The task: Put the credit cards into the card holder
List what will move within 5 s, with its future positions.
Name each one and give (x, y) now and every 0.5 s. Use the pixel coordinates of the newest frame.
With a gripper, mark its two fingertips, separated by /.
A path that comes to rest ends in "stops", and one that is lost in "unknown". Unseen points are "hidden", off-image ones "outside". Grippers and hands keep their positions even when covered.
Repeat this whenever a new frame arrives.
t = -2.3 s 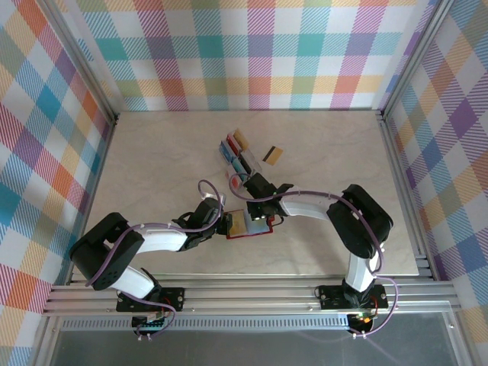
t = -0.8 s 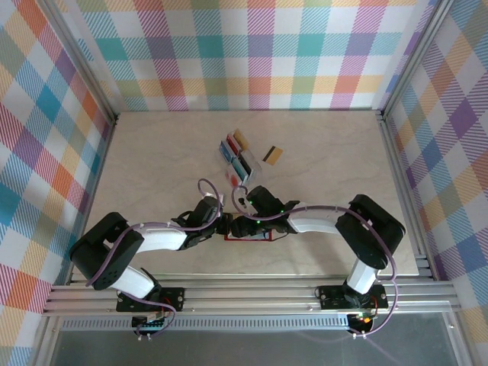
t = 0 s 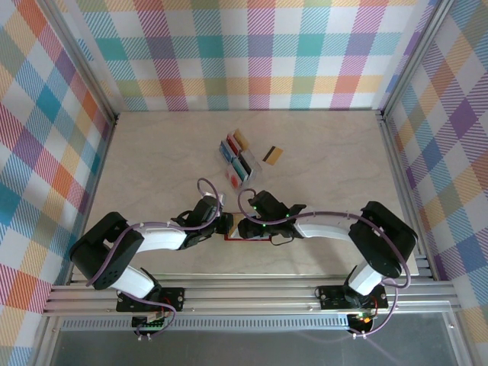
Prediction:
robot's left gripper: (226, 219)/(230, 219) (224, 220)/(229, 220) (217, 215)/(223, 215) (212, 215)/(219, 215) (212, 216)/(222, 215) (214, 198)/(223, 195) (216, 190)/(225, 187) stops
robot's right gripper: (242, 230)/(258, 226) (237, 229)/(253, 225) (235, 223)/(242, 221) (229, 225)/(239, 223) (233, 203)/(250, 199) (234, 141)/(247, 139) (235, 139)/(247, 136) (234, 141)/(246, 139) (231, 143)/(242, 142) (230, 146)/(240, 144) (231, 146)/(239, 145)

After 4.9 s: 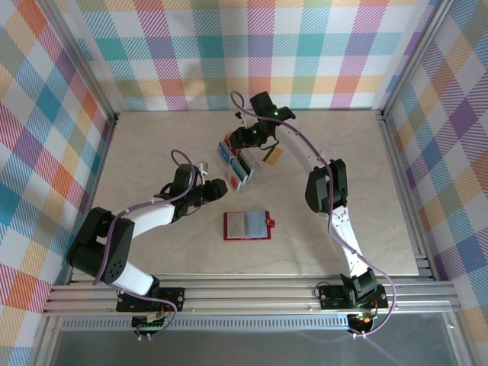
gold credit card: (235, 143) (235, 142) hidden hidden hidden (240, 138) (239, 140) (243, 141) stops
robot's left gripper: (216, 190)/(225, 187) (217, 189)/(225, 186) (217, 189)/(225, 186) (217, 188)/(226, 185) (218, 185)/(226, 182) (219, 184)/(227, 180) (221, 168)/(229, 165) (231, 158)/(236, 155) (242, 143)/(242, 142) stops
robot's right gripper: (231, 146)/(239, 145) (231, 147)/(238, 146) (231, 147)/(237, 146) (232, 146)/(236, 146) (234, 145)/(236, 145) (239, 142)/(239, 142) (247, 139)/(247, 139) (251, 143)/(251, 143) stops

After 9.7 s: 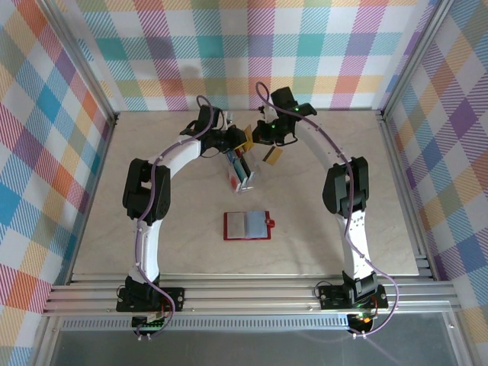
gold credit card: (249, 137) (256, 142) (262, 147) (260, 172) (254, 202) (250, 221) (250, 224) (252, 227) (252, 229) (250, 228) (246, 226)
robot's left gripper: (245, 142)/(247, 141) (241, 140)/(244, 137) (231, 160)/(237, 157) (226, 199)/(235, 199) (223, 214)/(231, 215) (223, 219)/(228, 219) stops
robot's right gripper: (253, 141)/(253, 141) (256, 138)/(256, 138) (266, 148)/(266, 148) (263, 195)/(263, 195) (260, 219)/(260, 219) (256, 227)/(256, 227) (255, 230)/(255, 230) (257, 233)/(257, 233) (259, 233)/(259, 233) (257, 234)/(257, 234) (253, 231)/(253, 231)

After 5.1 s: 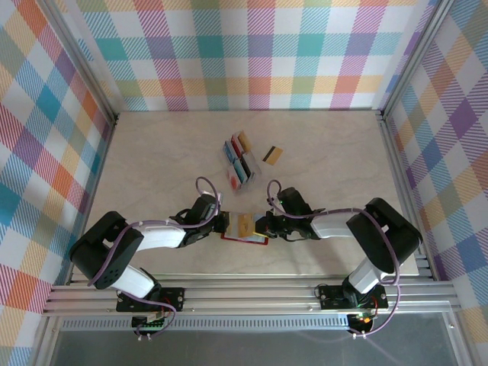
gold credit card: (246, 226) (239, 224) (237, 224) stops
robot's right gripper: (253, 230)/(253, 230) (248, 230)/(248, 230) (242, 232)/(243, 232) (253, 223)/(261, 223) (253, 216)/(262, 215) (254, 216)/(259, 216) (255, 219)/(255, 219) (245, 221)/(249, 220) (252, 216)/(260, 213) (256, 216)/(259, 215) (253, 221)/(253, 221)

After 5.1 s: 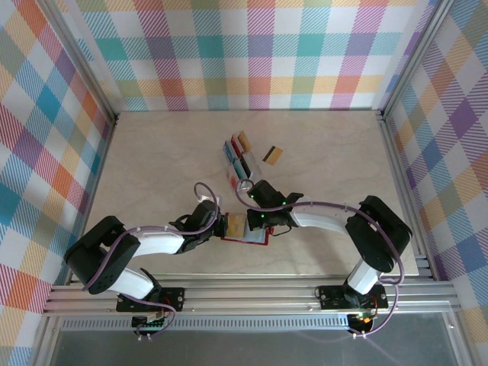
robot's left gripper: (222, 221)/(225, 221) (222, 221)/(225, 221) (222, 221)/(225, 221) (222, 221)/(225, 221) (222, 222)/(225, 222) (218, 226)/(222, 227) (211, 228)/(220, 229) (216, 240)/(224, 242) (220, 235)/(227, 238) (226, 235)/(227, 235) (229, 232)/(229, 232)
robot's right gripper: (251, 221)/(251, 221) (253, 221)/(261, 219) (255, 220)/(260, 219) (251, 221)/(251, 221) (238, 226)/(240, 226) (227, 226)/(239, 223) (226, 224)/(239, 222) (225, 223)/(239, 221) (225, 223)/(239, 221) (224, 223)/(238, 221) (225, 216)/(241, 214)

